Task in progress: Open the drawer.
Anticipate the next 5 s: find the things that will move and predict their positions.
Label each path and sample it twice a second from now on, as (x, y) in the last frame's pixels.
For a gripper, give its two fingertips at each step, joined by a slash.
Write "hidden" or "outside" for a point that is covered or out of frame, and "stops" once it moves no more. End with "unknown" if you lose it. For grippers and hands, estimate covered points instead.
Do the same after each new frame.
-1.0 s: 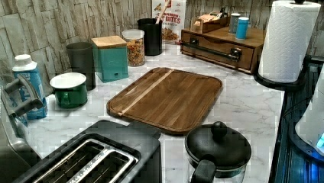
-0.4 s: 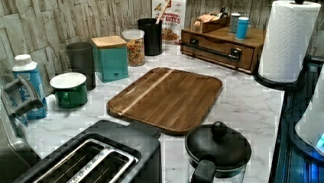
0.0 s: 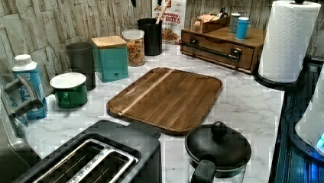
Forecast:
black robot gripper: (135, 7)/(159, 5) (158, 15)/(178, 12) (170, 23)/(188, 19) (179, 31)/(196, 26) (188, 39)/(203, 34) (191, 43)/(206, 37) (191, 44)/(206, 39) (191, 49)/(206, 43) (192, 53)/(208, 47) (194, 59)/(210, 53) (193, 65)/(210, 58)

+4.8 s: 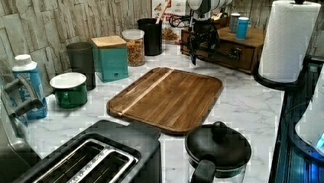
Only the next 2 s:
wooden drawer with black handle: (220, 50) (218, 50) (212, 54) (205, 58) (200, 61)
black robot gripper: (194, 65)/(211, 58) (192, 65)/(209, 58) (182, 67)/(199, 61) (170, 72)/(189, 66) (163, 75)/(182, 69)

